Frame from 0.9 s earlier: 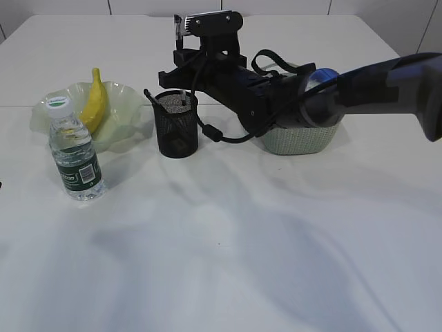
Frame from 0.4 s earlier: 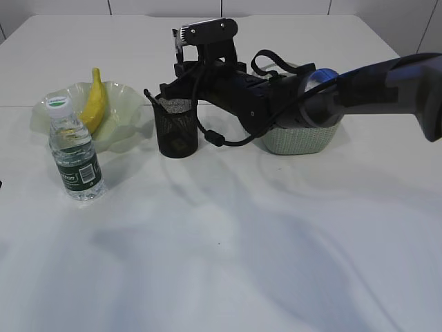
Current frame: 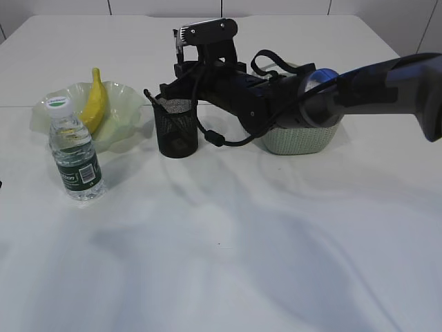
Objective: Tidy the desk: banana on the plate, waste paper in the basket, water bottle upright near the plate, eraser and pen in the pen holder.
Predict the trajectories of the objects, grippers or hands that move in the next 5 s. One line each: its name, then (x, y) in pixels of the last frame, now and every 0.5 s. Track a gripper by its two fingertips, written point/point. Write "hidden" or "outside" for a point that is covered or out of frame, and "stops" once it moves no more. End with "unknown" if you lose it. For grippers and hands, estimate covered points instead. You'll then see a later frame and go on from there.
black and clear pen: (181, 73) (172, 111) stops
robot's right gripper: (180, 72)/(187, 70) (179, 81)/(192, 77) (209, 83)/(224, 78) (272, 133)/(284, 126) (313, 116)/(325, 108) (426, 166)/(439, 156) outside stops

